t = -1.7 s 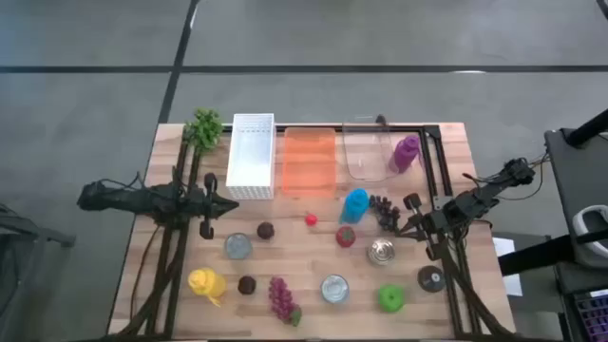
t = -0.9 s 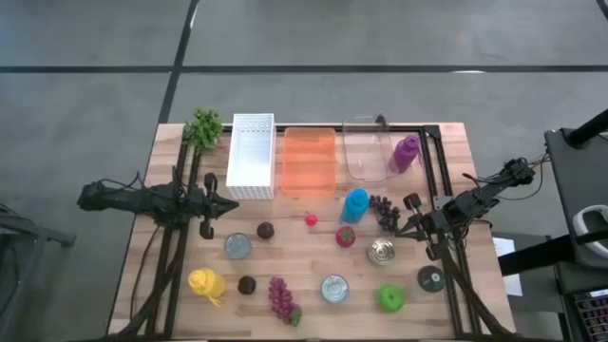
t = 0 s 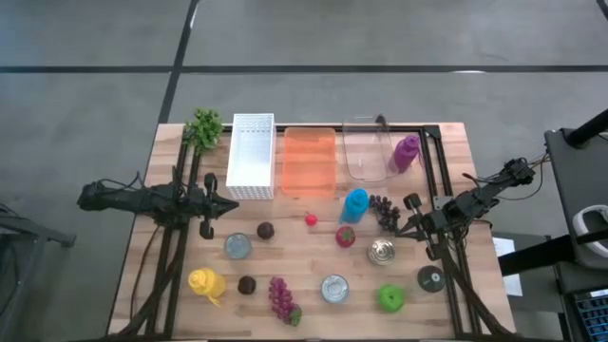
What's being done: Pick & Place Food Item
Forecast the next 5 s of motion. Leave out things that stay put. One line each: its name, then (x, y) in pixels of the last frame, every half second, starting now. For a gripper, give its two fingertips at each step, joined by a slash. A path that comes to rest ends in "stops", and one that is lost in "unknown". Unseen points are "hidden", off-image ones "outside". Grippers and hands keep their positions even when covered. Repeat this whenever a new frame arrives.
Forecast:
robot's left gripper: (239, 205)/(239, 206) (239, 205)/(239, 206) (239, 205)/(239, 206) (239, 205)/(239, 206) (239, 205)/(239, 206) (239, 205)/(239, 206) (239, 205)/(239, 206) (236, 197)/(236, 199) (240, 183)/(240, 185) (246, 183)/(246, 184) (235, 207)/(235, 209)
robot's right gripper: (395, 236)/(395, 236) (398, 233)/(398, 233) (411, 196)/(411, 196) (421, 162)/(421, 162) (426, 151)/(426, 151) (431, 150)/(431, 150) (419, 151)/(419, 151) (403, 160)/(403, 160) (397, 160)/(397, 160) stops

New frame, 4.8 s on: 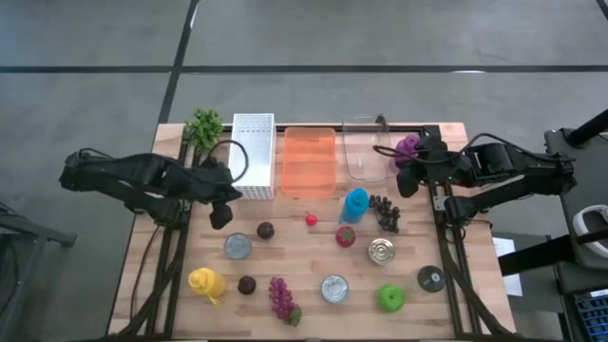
robot's left gripper: (240, 195)/(241, 196) (228, 221)/(228, 223) (233, 231)/(234, 232) stops
robot's right gripper: (395, 164)/(395, 164) (395, 165)/(395, 165) (395, 164)/(395, 164) (395, 164)/(395, 164) (395, 164)/(395, 164) (394, 165)/(394, 165) (392, 165)/(392, 165) (388, 181)/(388, 181) (384, 185)/(384, 185) stops

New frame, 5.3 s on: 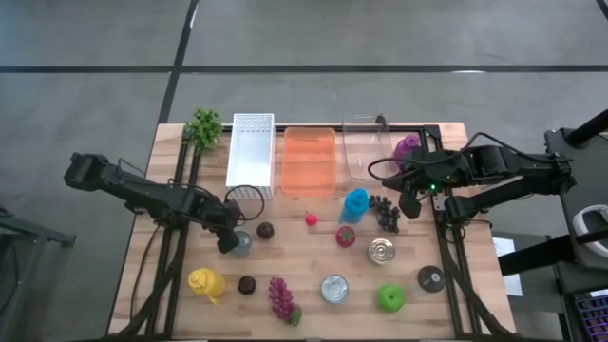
small silver-blue tin can: (239, 244) (239, 244) (239, 244) (239, 241) (239, 232) (248, 217) (251, 211) (249, 212) (244, 216) stops
robot's left gripper: (232, 230)/(232, 230) (235, 231)/(235, 231) (234, 232)/(234, 232) (234, 232)/(234, 232) (232, 231)/(232, 232) (232, 232)/(232, 232) (237, 231)/(237, 231) (248, 226)/(248, 226) (246, 224)/(248, 227) (238, 222)/(245, 233) (237, 225)/(246, 237)
robot's right gripper: (382, 184)/(382, 184) (382, 185)/(382, 185) (382, 185)/(382, 185) (382, 185)/(382, 185) (382, 185)/(382, 185) (382, 185)/(382, 185) (382, 185)/(382, 185) (382, 185)/(382, 185) (382, 185)/(382, 185) (382, 185)/(382, 185) (384, 202)/(384, 202)

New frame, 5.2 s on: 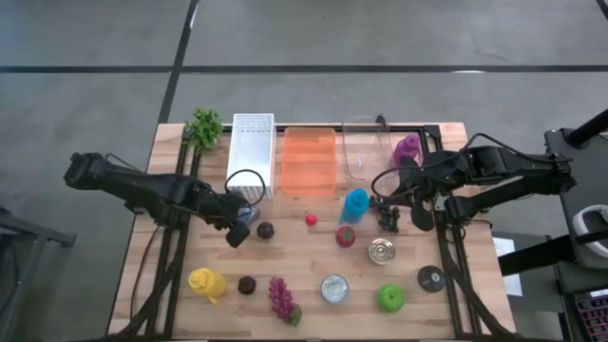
small silver-blue tin can: (247, 217) hidden hidden hidden hidden hidden hidden (254, 208) (253, 200) hidden hidden
robot's left gripper: (239, 223)/(248, 235) (237, 216)/(250, 227) (234, 211)/(247, 223) (238, 210)/(251, 221) (244, 213)/(256, 224) (246, 214)/(256, 223) (247, 216)/(252, 221) (250, 212)/(256, 217) (248, 200)/(254, 205) (245, 170)/(251, 174) (241, 143)/(248, 146)

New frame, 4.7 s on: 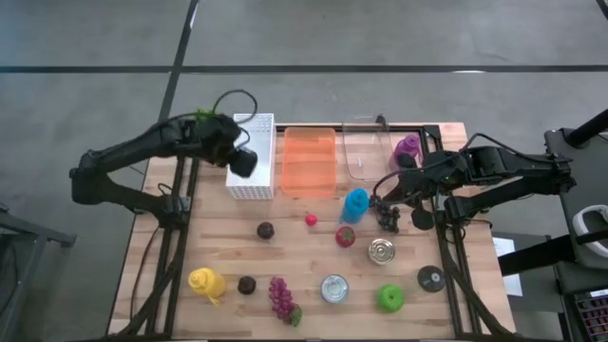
robot's left gripper: (241, 157)/(248, 161) (241, 138)/(249, 141) (250, 135)/(257, 138) (252, 134)/(259, 136) (255, 134)/(262, 135) (254, 137)/(261, 138) (253, 137)/(263, 138) (251, 135)/(264, 137) (245, 118)/(259, 123) (244, 128)/(256, 137) (257, 161)/(266, 175)

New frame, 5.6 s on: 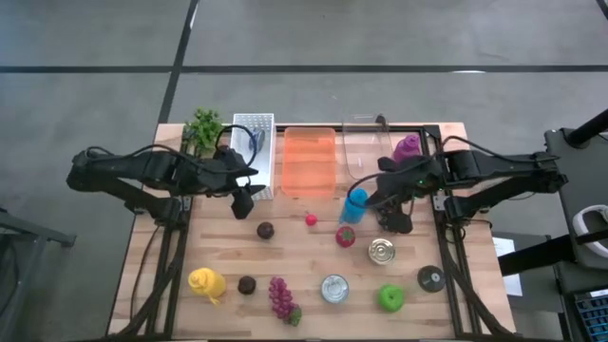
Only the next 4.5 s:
blue plastic bottle: (353, 206) (353, 206) (353, 206) (353, 206) (353, 206) (353, 206) (353, 206) (352, 207) (345, 196) (352, 163)
robot's right gripper: (364, 205)/(364, 205) (356, 202)/(356, 202) (358, 204)/(358, 194) (358, 197)/(360, 187) (358, 198)/(360, 190) (359, 198)/(361, 192) (360, 197)/(361, 195) (360, 198)/(361, 195) (356, 187)/(357, 185) (365, 150)/(366, 148)

